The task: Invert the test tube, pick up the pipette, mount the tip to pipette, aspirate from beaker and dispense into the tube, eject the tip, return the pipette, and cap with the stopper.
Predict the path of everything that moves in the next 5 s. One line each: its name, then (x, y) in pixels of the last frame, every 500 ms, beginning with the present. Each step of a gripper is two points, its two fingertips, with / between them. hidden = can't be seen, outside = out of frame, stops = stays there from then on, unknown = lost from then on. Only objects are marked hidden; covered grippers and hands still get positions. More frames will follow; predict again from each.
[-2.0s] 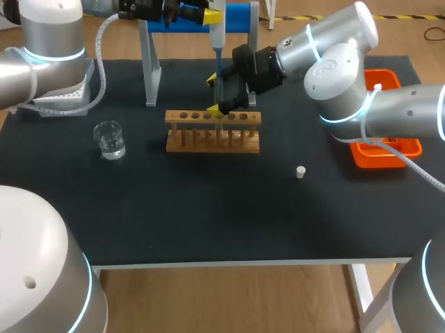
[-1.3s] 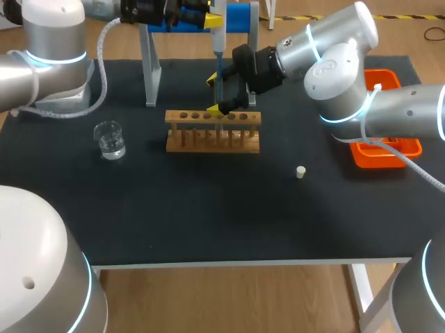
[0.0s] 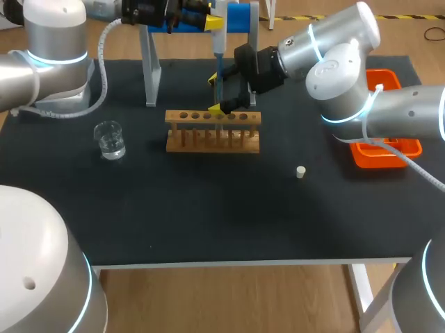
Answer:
robot's right gripper: (208, 111)/(208, 85) (227, 112)/(227, 87) (253, 108)/(256, 82) (270, 72)/(274, 46) (271, 33)/(273, 5) (262, 0)/outside outside outside outside outside outside

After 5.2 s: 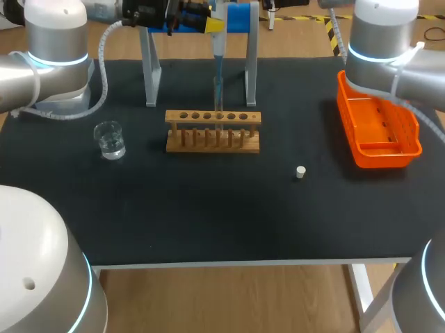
robot's right gripper: outside outside outside (261, 23)/outside (270, 82)/(269, 54) (243, 102)/(243, 77) (222, 106)/(220, 82) (211, 108)/(211, 84) (204, 112)/(204, 89) (204, 115)/(205, 92) (204, 117)/(205, 94)

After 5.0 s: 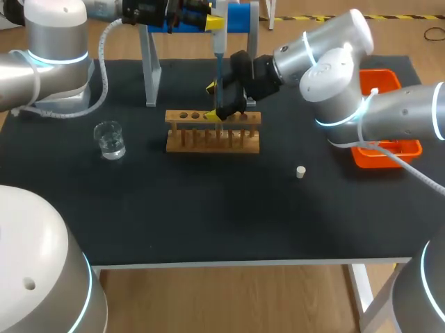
white pipette with blue tip: (219, 36) (219, 35) (218, 33) (219, 29) (220, 25) (220, 22) (220, 20) (217, 16) (209, 12) (200, 7) (158, 40)
robot's left gripper: (225, 13)/(225, 20) (225, 12)/(224, 19) (225, 10)/(224, 17) (227, 6)/(226, 13) (227, 1)/(227, 9) outside/(228, 5) outside/(228, 2) outside outside outside (162, 14)/(164, 22)

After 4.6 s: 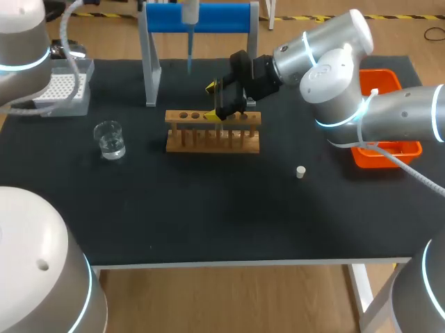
white pipette with blue tip: (190, 10) (159, 48) (167, 80) (195, 94) (211, 100) (214, 99) stops
robot's left gripper: outside (157, 24)/(159, 32) (170, 57)/(172, 64) (199, 73)/(200, 81) (217, 76)/(218, 84) (221, 78)/(221, 86) stops
robot's right gripper: (204, 117)/(205, 94) (204, 117)/(205, 94) (204, 117)/(205, 94) (204, 117)/(205, 94) (204, 117)/(205, 94) (204, 117)/(205, 94) (214, 117)/(215, 94) (240, 121)/(243, 97) (266, 115)/(268, 88) (272, 122)/(272, 93) (254, 126)/(253, 96)

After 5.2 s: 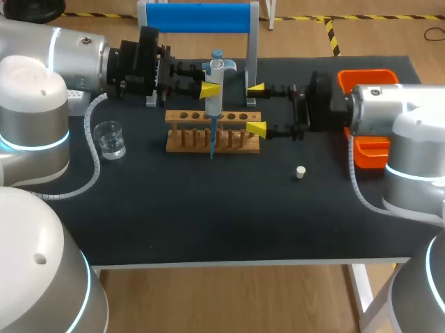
white pipette with blue tip: (214, 99) (214, 99) (214, 99) (214, 99) (214, 99) (214, 98) (222, 95) (244, 89) (303, 67) (358, 48) (392, 41)
robot's left gripper: (221, 78)/(220, 86) (221, 78)/(220, 86) (221, 78)/(220, 86) (221, 78)/(220, 86) (221, 78)/(220, 86) (221, 77)/(220, 86) (220, 76)/(220, 85) (221, 66)/(220, 97) stops
robot's right gripper: (245, 125)/(244, 95) (227, 117)/(226, 91) (214, 110)/(212, 92) (206, 107)/(205, 91) (203, 103)/(202, 88) (201, 103)/(200, 89) (202, 101)/(201, 93) (231, 93)/(229, 85) (291, 72)/(289, 64) (350, 52)/(346, 44) (387, 42)/(383, 35)

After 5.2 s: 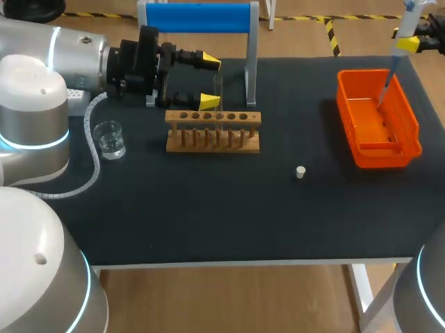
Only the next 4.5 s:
robot's left gripper: (221, 66)/(220, 97) (221, 66)/(220, 97) (221, 66)/(220, 97) (221, 66)/(220, 97) (221, 66)/(220, 97) (221, 66)/(220, 97) (234, 62)/(234, 94) (280, 40)/(283, 70) (319, 16)/(327, 45) (343, 5)/(354, 31)
robot's right gripper: (394, 42)/(390, 35) (401, 44)/(397, 38) (402, 42)/(398, 36) stops

